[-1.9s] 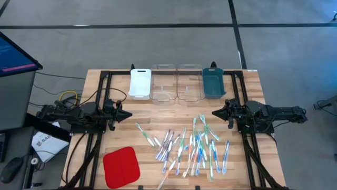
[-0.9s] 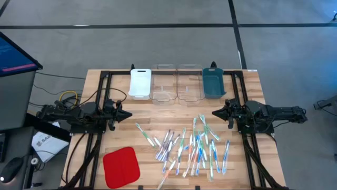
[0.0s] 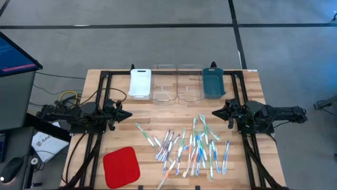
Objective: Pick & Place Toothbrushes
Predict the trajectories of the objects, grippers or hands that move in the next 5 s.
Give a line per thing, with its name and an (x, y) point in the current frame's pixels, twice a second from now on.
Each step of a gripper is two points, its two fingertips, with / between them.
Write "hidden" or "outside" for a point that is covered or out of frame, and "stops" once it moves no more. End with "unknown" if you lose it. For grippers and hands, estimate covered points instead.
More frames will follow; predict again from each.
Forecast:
robot's left gripper: (132, 115)/(132, 115) (132, 115)/(132, 115) (132, 115)/(132, 115) (132, 115)/(132, 115) (132, 115)/(132, 115) (132, 115)/(132, 115) (132, 115)/(132, 115) (132, 115)/(132, 115) (132, 114)/(132, 114) (121, 100)/(121, 100) (139, 107)/(139, 107)

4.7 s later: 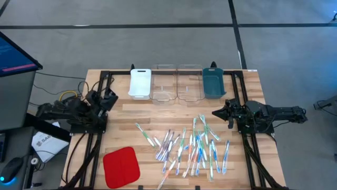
robot's left gripper: (119, 97)/(119, 97) (149, 112)/(149, 112) (149, 127)/(149, 127) (146, 143)/(146, 143) (150, 138)/(149, 139) (152, 118)/(152, 119) (161, 119)/(161, 120) (163, 116)/(163, 118) (164, 94)/(164, 95) (164, 96)/(164, 97) (164, 101)/(164, 102)
robot's right gripper: (212, 113)/(212, 112) (212, 113)/(212, 112) (212, 113)/(212, 112) (212, 113)/(212, 112) (212, 113)/(212, 112) (212, 113)/(212, 112) (212, 113)/(212, 112) (213, 108)/(213, 108) (233, 91)/(233, 91) (224, 89)/(224, 88) (218, 87)/(218, 87)

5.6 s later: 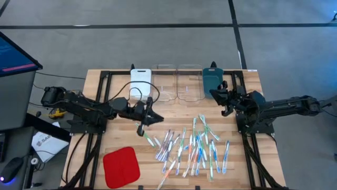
robot's left gripper: (164, 119)/(164, 120) (156, 145)/(156, 146) (158, 147)/(157, 148) (163, 133)/(163, 135) (160, 129)/(159, 131) (161, 130)/(160, 132) (162, 131)/(162, 133) stops
robot's right gripper: (209, 91)/(209, 91) (208, 95)/(208, 95) (207, 97)/(207, 97) (209, 97)/(209, 97) (207, 100)/(207, 100) (207, 100)/(206, 100) (197, 110)/(197, 108) (201, 132)/(202, 131) (205, 134)/(207, 133) (203, 134)/(206, 132) (205, 134)/(211, 130)

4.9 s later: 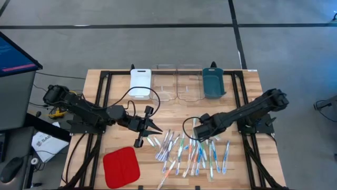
green and white toothbrush: (205, 130) (205, 130) (206, 131) (206, 131) (205, 132) (202, 127) (197, 98) (193, 81) (191, 83) (188, 85) (188, 86)
robot's right gripper: (206, 133)/(211, 130) (203, 130)/(210, 126) (202, 130)/(206, 127) (204, 129)/(208, 127) (203, 129)/(204, 128) (197, 127)/(198, 126) (191, 88)/(191, 87) (190, 70)/(191, 70) (189, 79)/(190, 78) (187, 80)/(190, 79) (184, 78)/(190, 76)

